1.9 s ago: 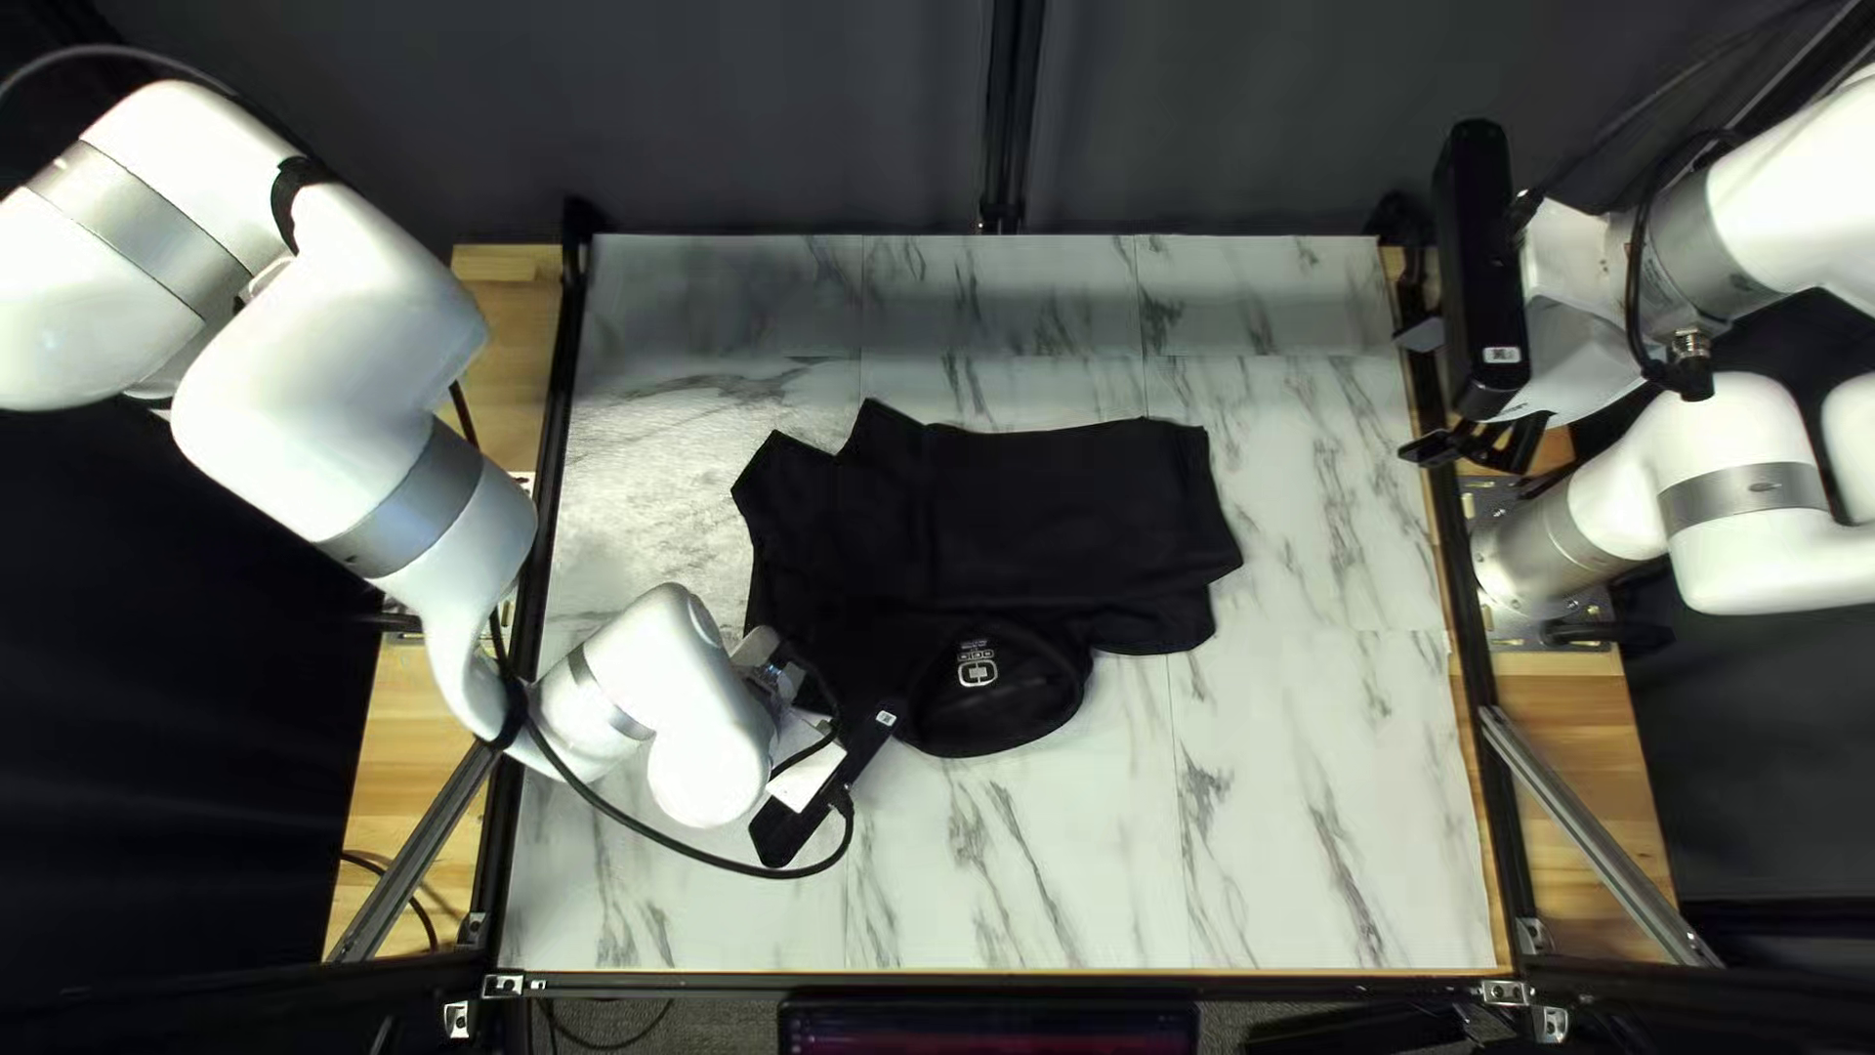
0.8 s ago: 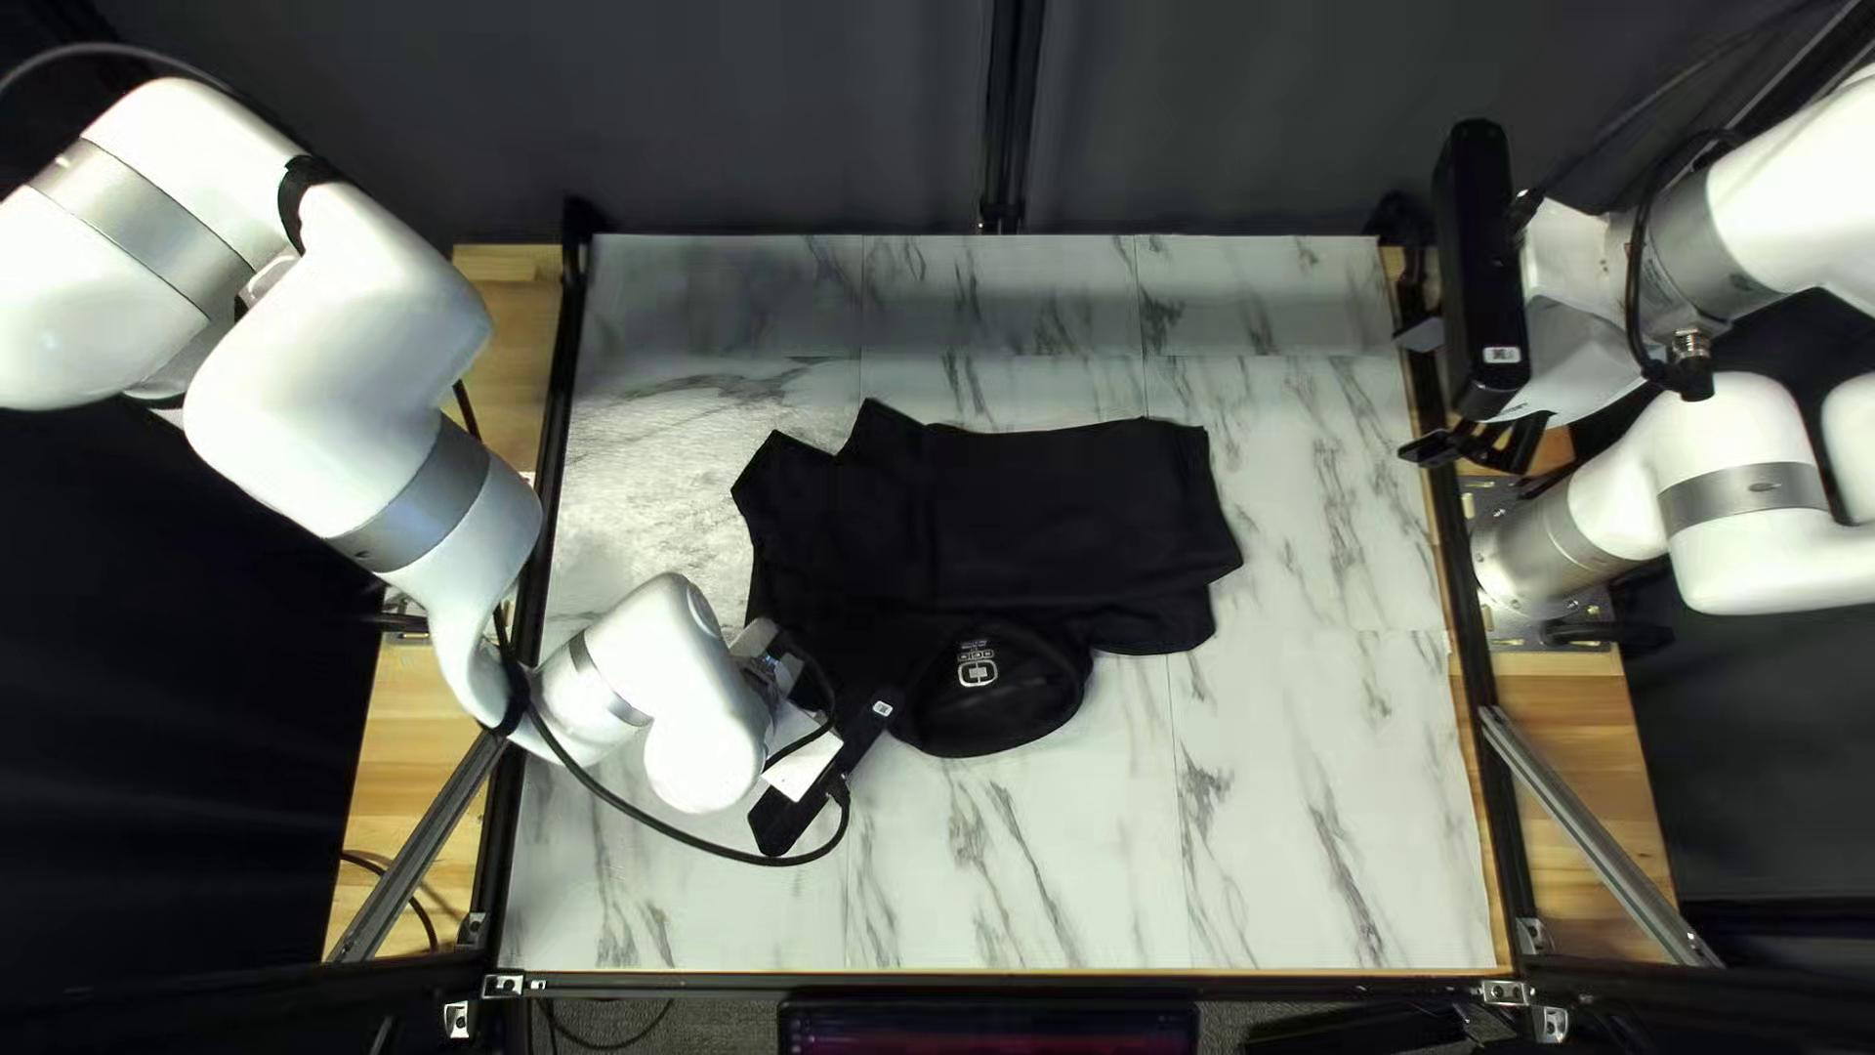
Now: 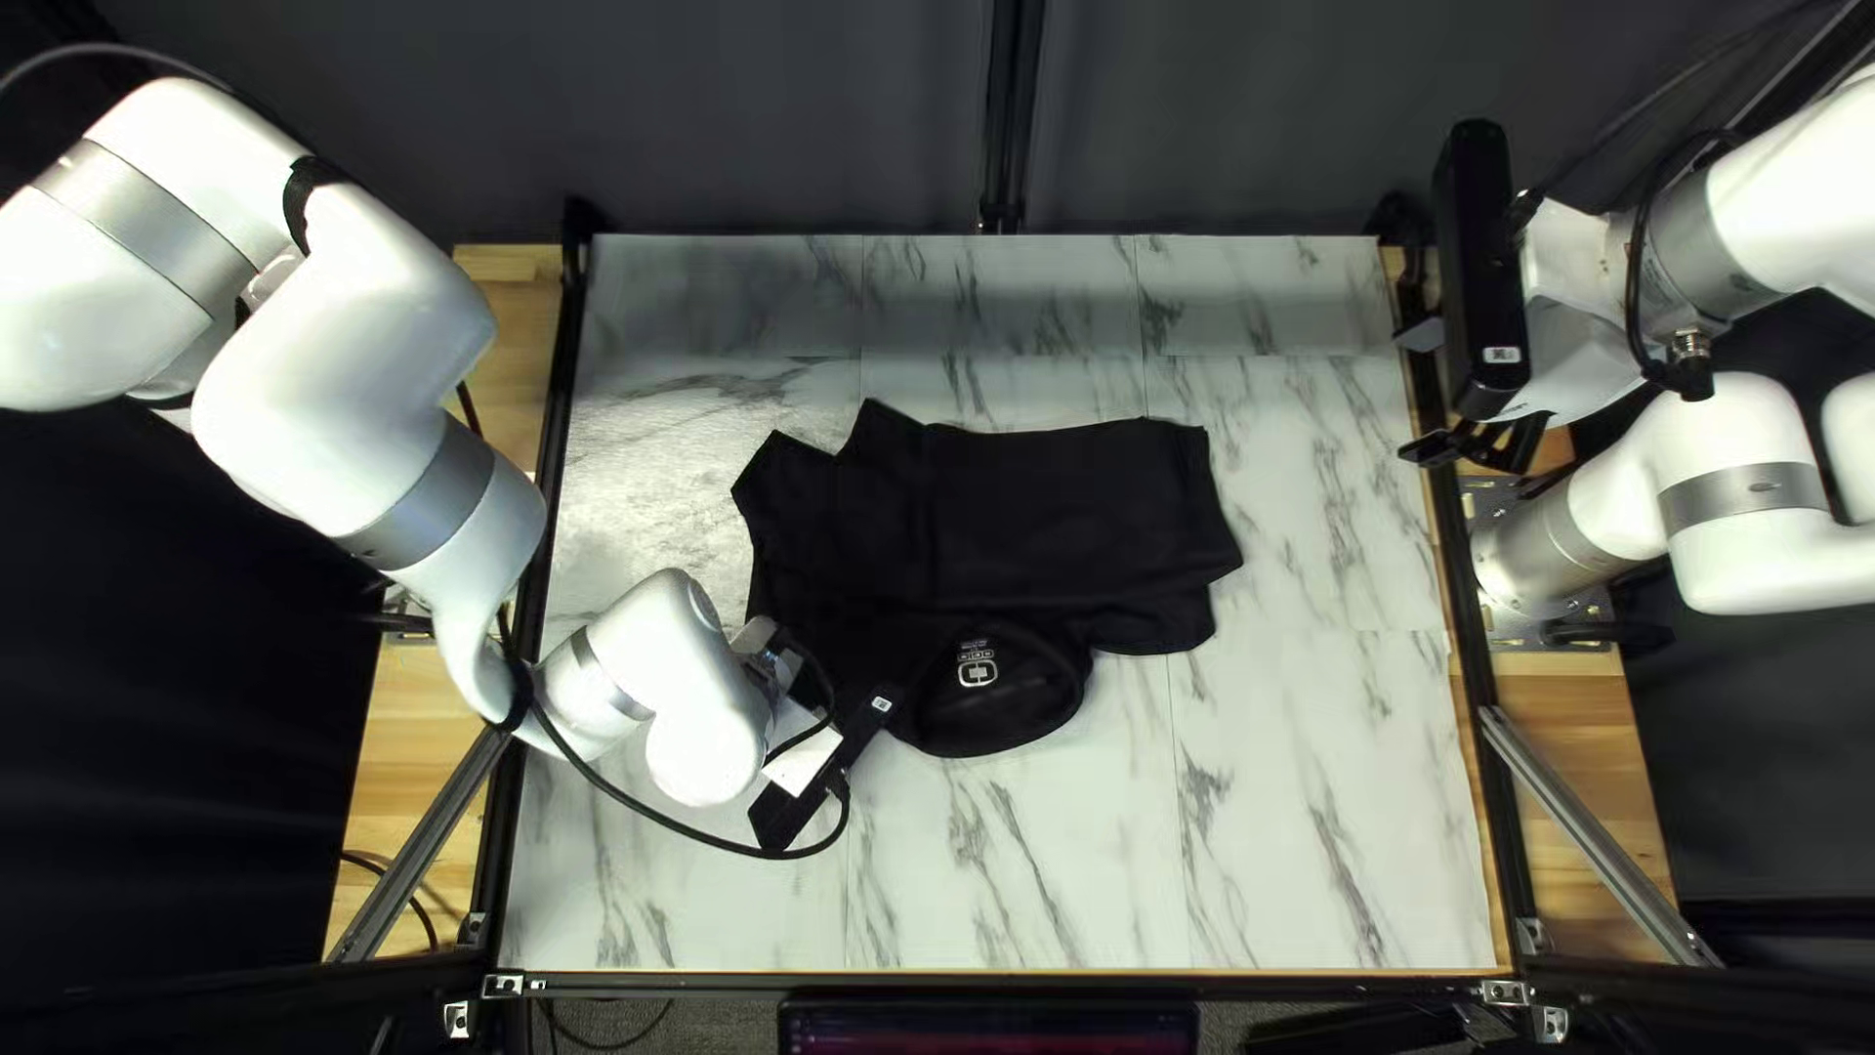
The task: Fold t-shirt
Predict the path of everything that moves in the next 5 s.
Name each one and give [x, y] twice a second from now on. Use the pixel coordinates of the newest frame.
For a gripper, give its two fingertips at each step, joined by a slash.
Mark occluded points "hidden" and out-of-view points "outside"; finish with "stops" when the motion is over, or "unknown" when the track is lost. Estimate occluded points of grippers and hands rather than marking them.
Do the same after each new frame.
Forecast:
robot's left gripper: [755, 653]/[755, 653] [751, 656]/[751, 656] [778, 627]/[721, 702] [778, 631]/[721, 704] [785, 620]/[728, 692] [758, 657]/[758, 657] [787, 629]/[728, 701] [785, 637]/[725, 712] [786, 625]/[727, 699] [765, 653]/[757, 664] [762, 662]/[762, 662]

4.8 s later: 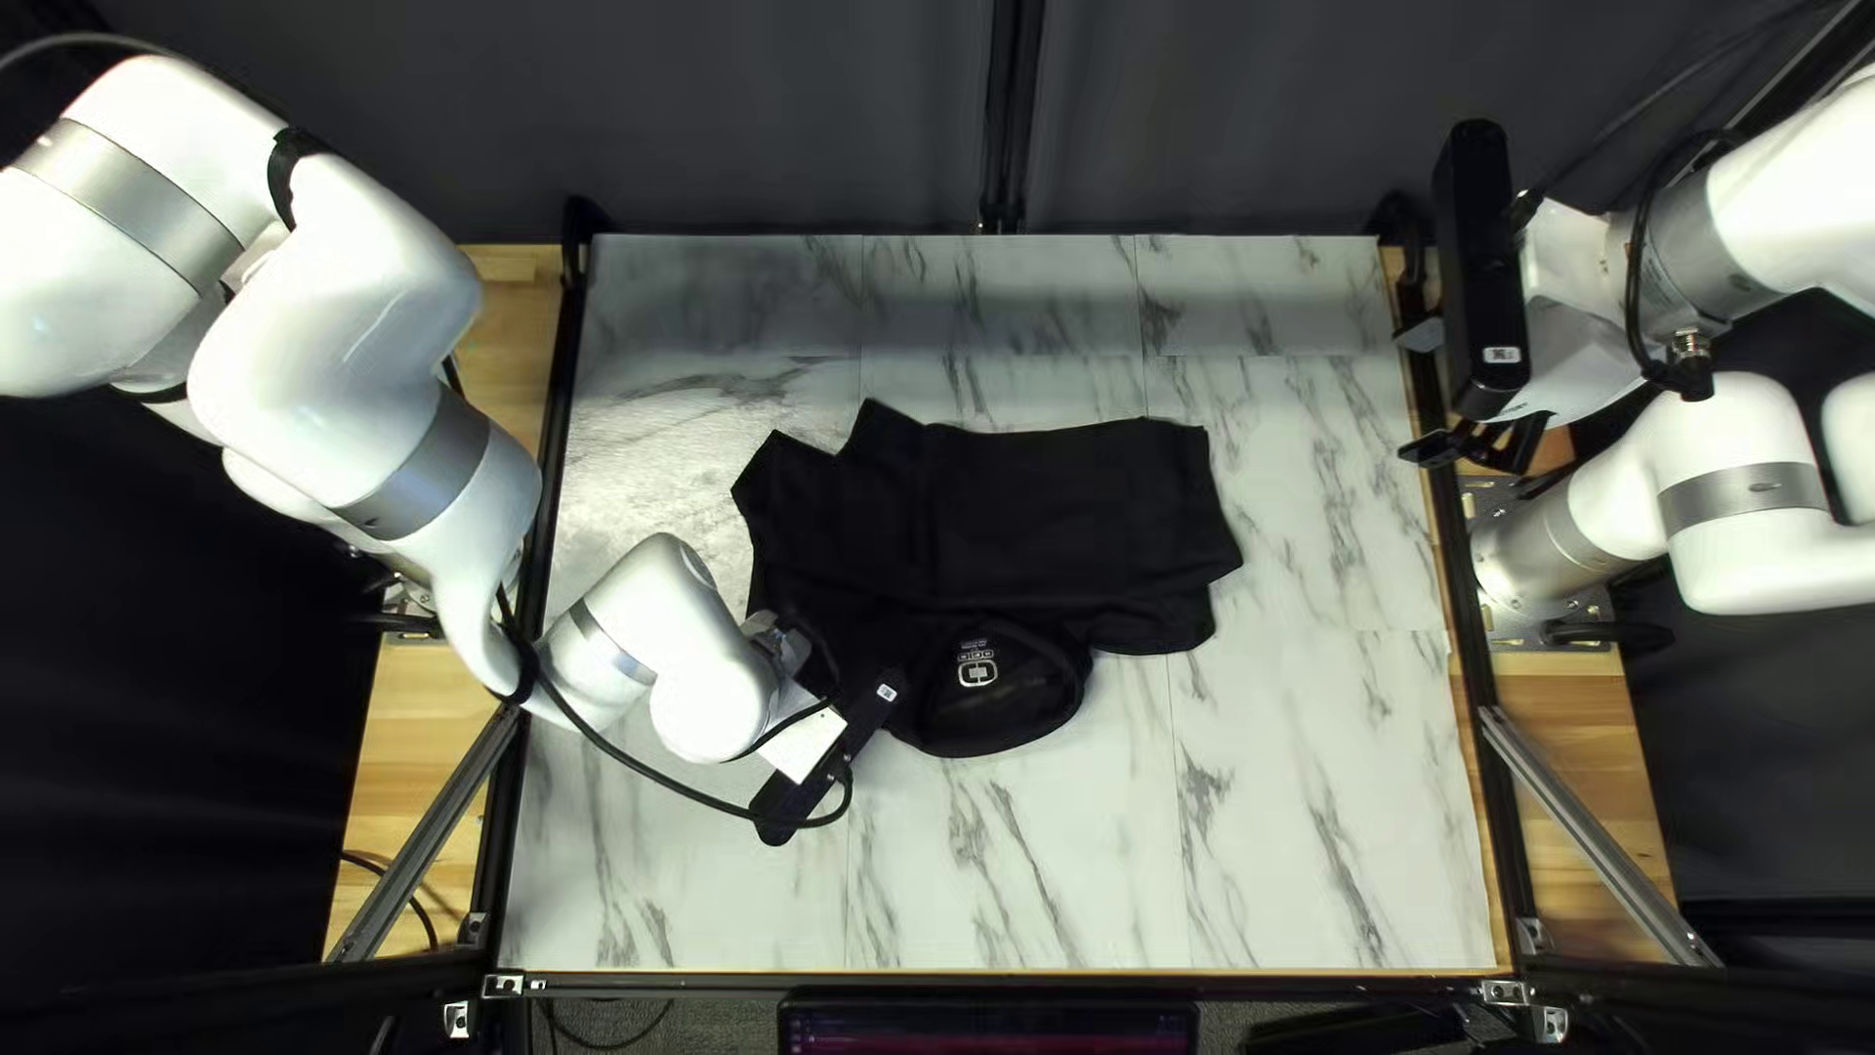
robot's left gripper: [762, 661]/[762, 661] [764, 666]/[764, 666] [787, 636]/[728, 710] [793, 636]/[735, 711] [790, 627]/[740, 698] [765, 659]/[765, 659] [766, 660]/[766, 660] [792, 631]/[735, 705] [787, 621]/[731, 695] [787, 625]/[739, 689] [762, 657]/[762, 657]

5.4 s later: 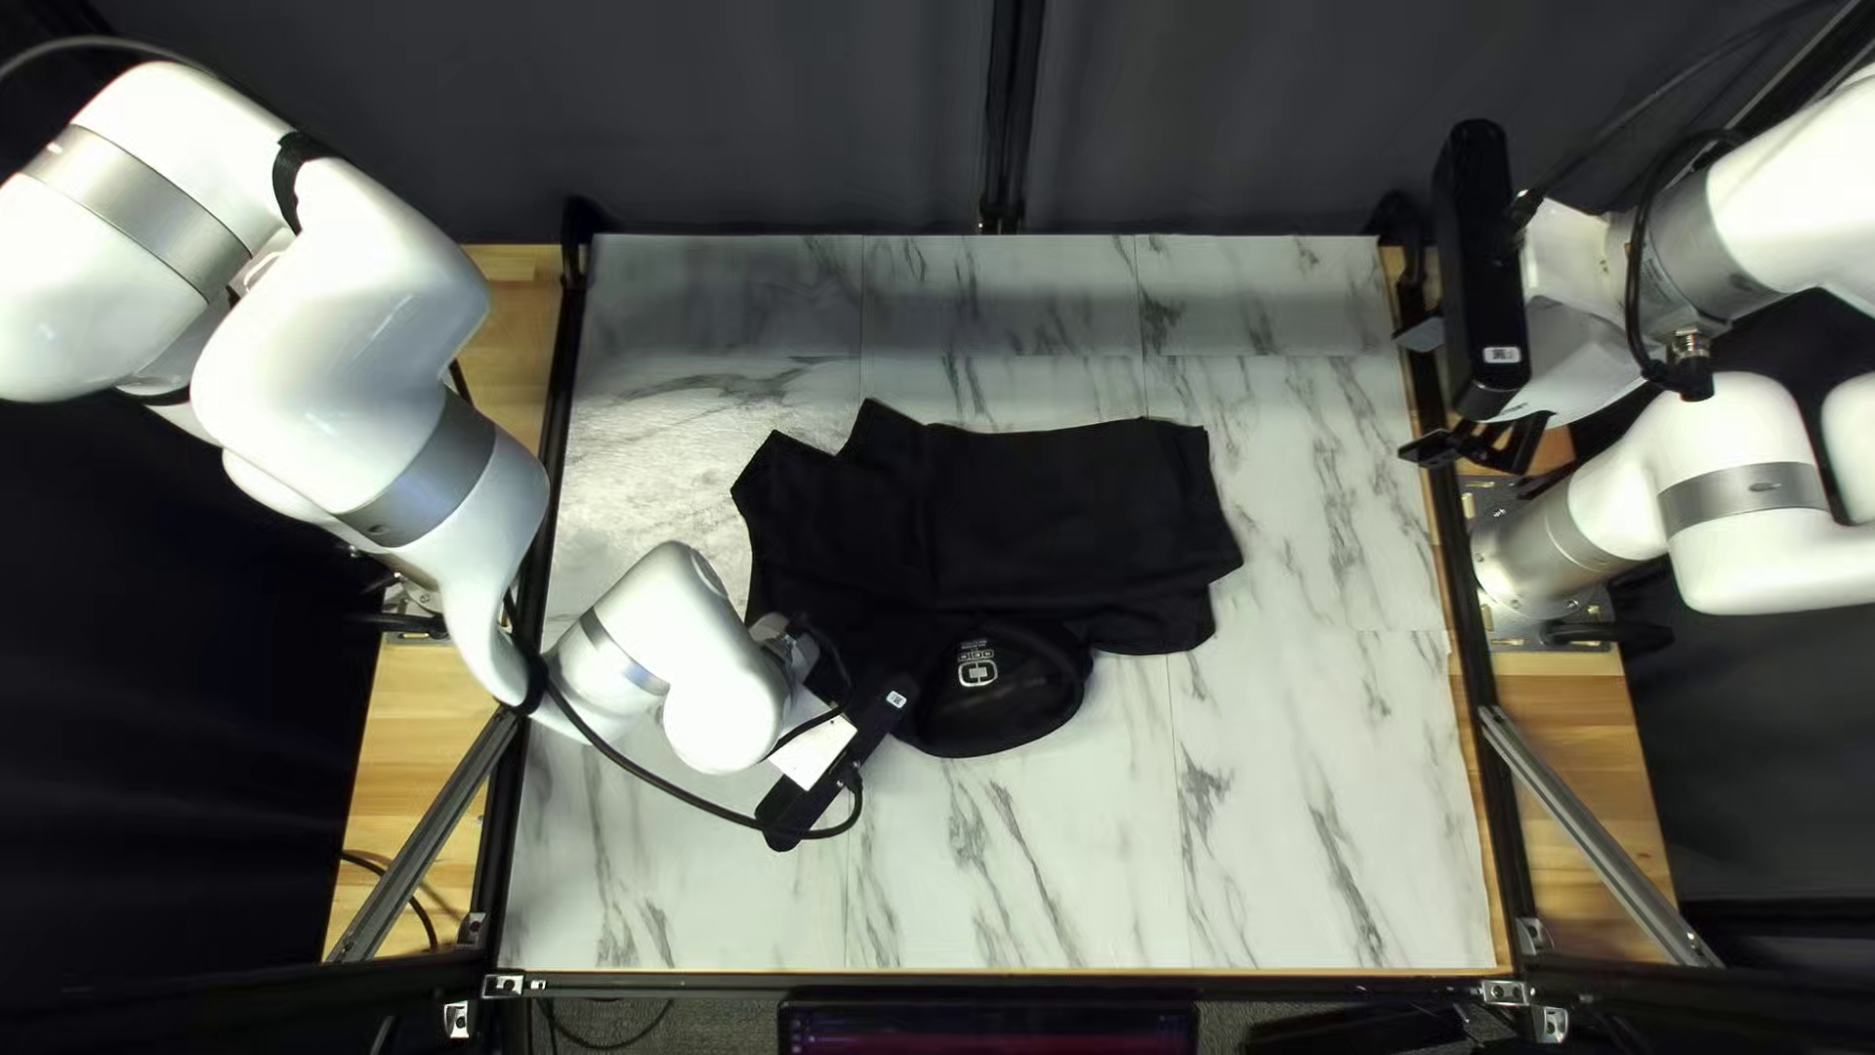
black t-shirt: [979, 566] [979, 566] [979, 566] [979, 566] [979, 566] [979, 568] [975, 574] [962, 608] [946, 653] [937, 677] [937, 683]
robot's left gripper: [794, 625]/[735, 699] [802, 630]/[743, 704] [861, 649]/[804, 730] [881, 657]/[835, 745] [894, 677]/[872, 774] [898, 714]/[898, 714] [896, 718]/[896, 718] [886, 749]/[886, 749] [845, 796]/[845, 796] [857, 828]/[856, 832] [858, 770]/[828, 873]

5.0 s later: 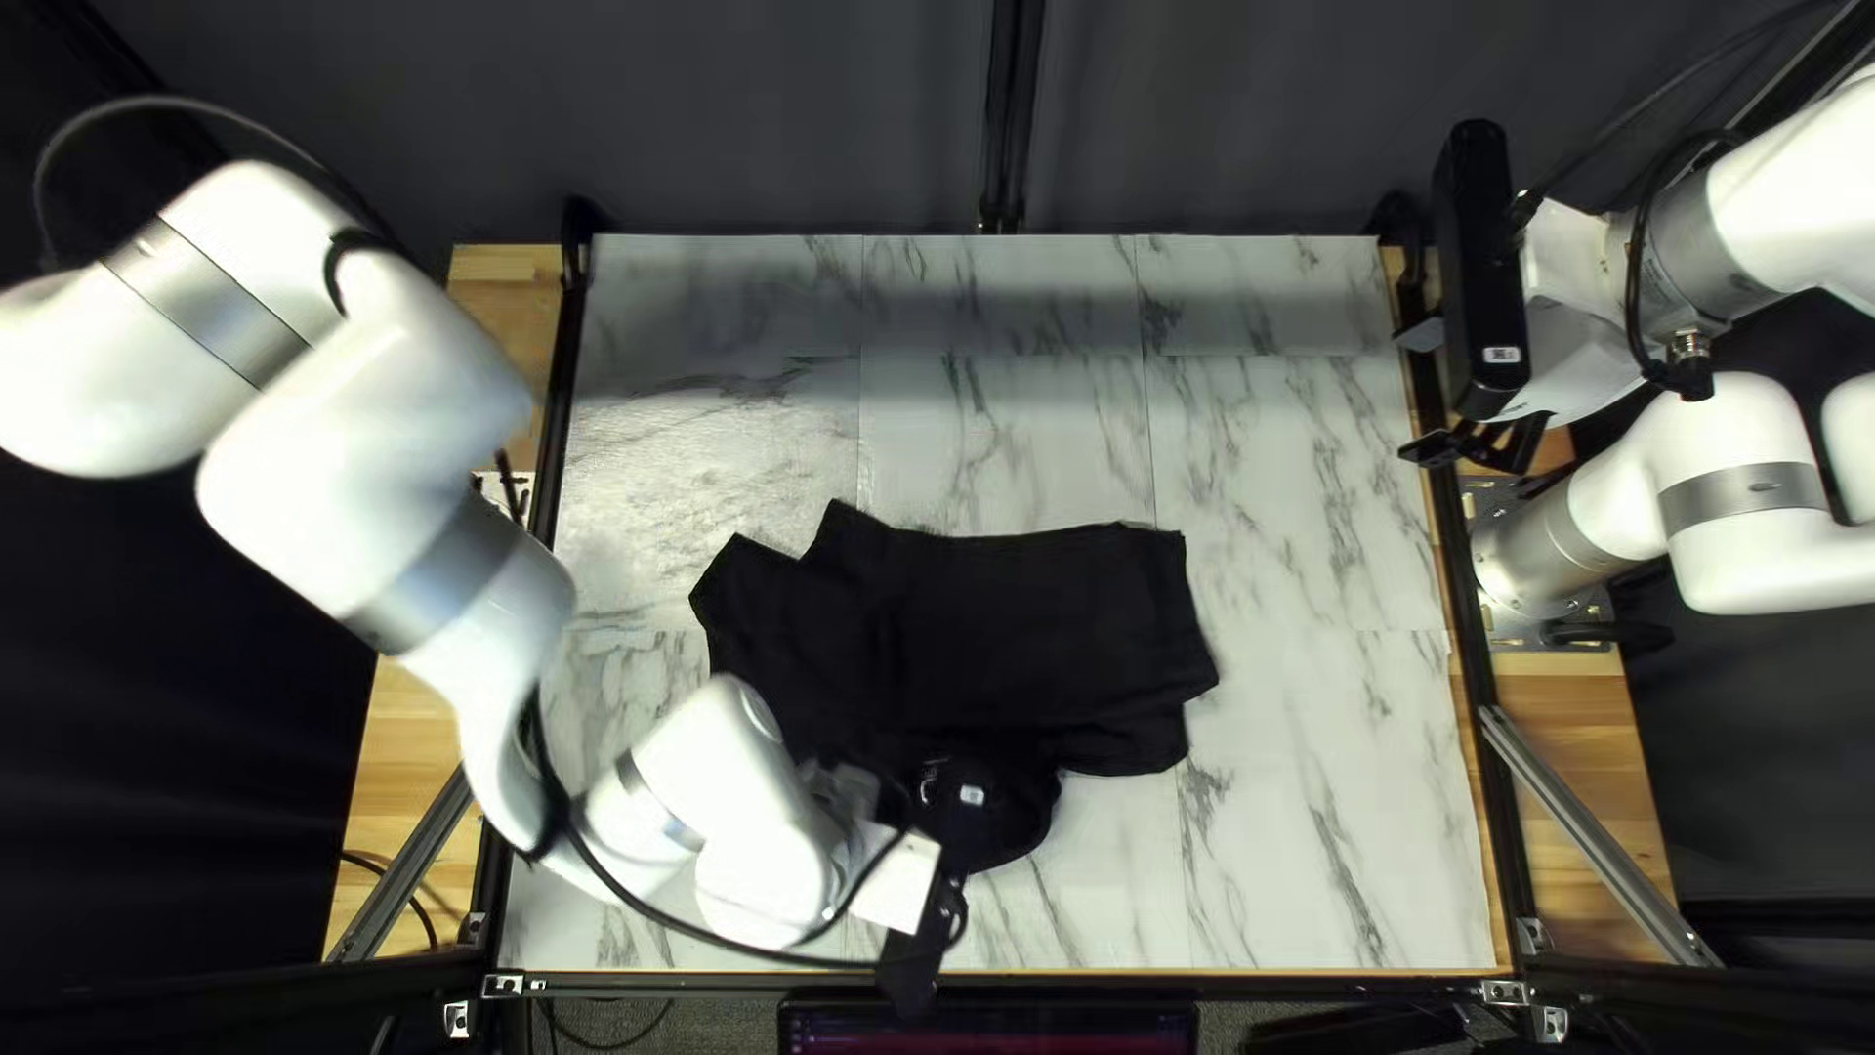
robot's left gripper: [861, 776]/[831, 879] [806, 602]/[777, 700] [765, 483]/[743, 575] [808, 510]/[784, 600] [890, 496]/[851, 578] [874, 547]/[870, 555] [875, 554]/[875, 555] [868, 547]/[868, 547] [883, 632]/[847, 732] [822, 652]/[792, 754] [869, 608]/[830, 701]

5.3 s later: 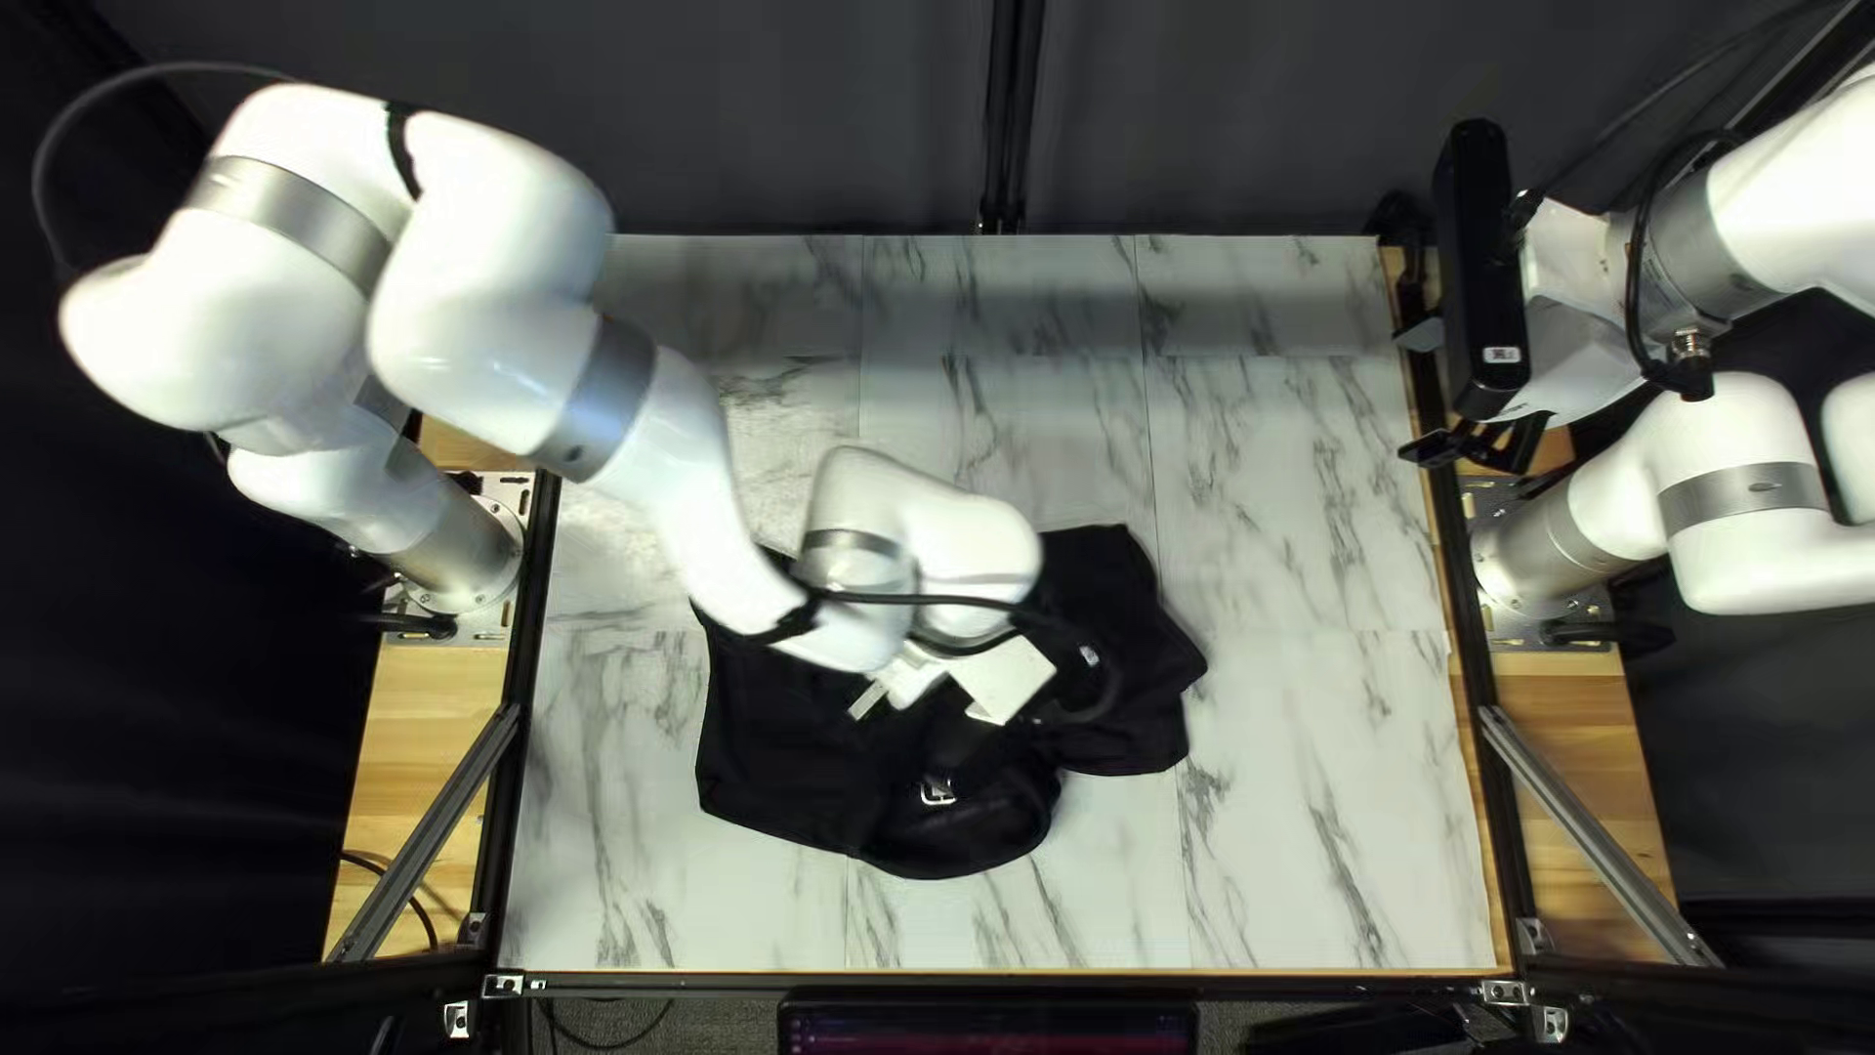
black t-shirt: [934, 689] [934, 689] [934, 689] [934, 689] [934, 689] [934, 689] [934, 689] [934, 689] [921, 656] [916, 644] [914, 639]
robot's left gripper: [926, 634]/[862, 705] [957, 660]/[873, 699] [961, 661]/[877, 689] [912, 676]/[906, 678] [900, 673]/[897, 674] [854, 678]/[854, 678] [808, 592]/[808, 592] [790, 555]/[790, 555] [782, 430]/[782, 430] [787, 389]/[787, 389] [758, 329]/[758, 329]

